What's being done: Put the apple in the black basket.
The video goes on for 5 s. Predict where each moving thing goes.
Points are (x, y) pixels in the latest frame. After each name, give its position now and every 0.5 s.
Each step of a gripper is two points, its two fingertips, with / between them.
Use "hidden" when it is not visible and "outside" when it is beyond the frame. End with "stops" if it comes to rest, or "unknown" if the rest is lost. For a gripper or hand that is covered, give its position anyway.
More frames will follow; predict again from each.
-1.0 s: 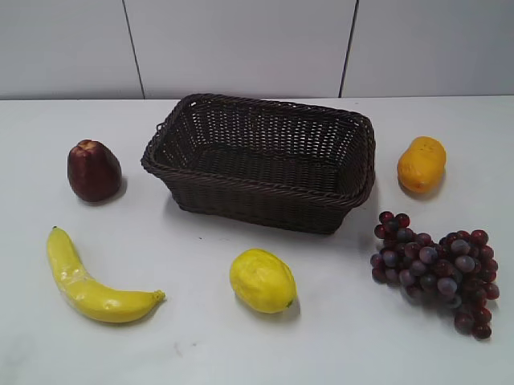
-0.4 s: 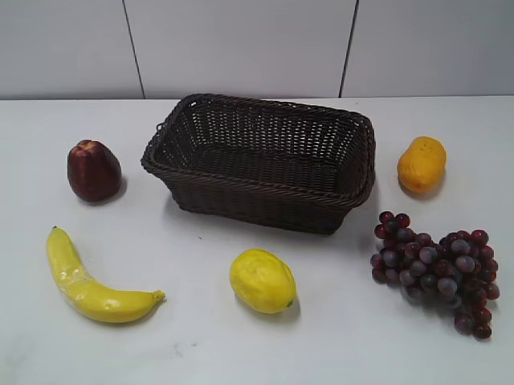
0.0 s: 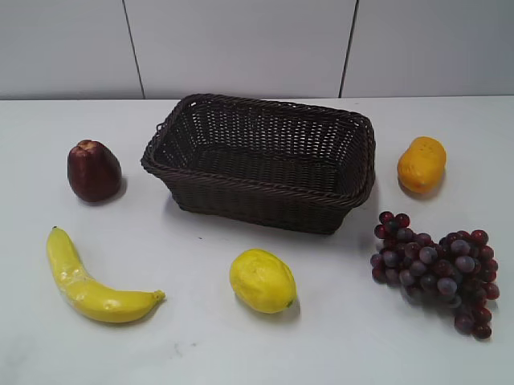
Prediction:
dark red apple: (94, 171) (94, 171) (94, 171) (94, 171) (84, 124) (119, 107) (201, 141) (244, 159) stops
robot's left gripper: outside outside (35, 125)/(85, 133) (79, 157)/(121, 164) (66, 146)/(104, 156) (129, 25)/(170, 39) (227, 113)/(262, 126) (231, 148)/(269, 161) (211, 33)/(256, 47) outside outside

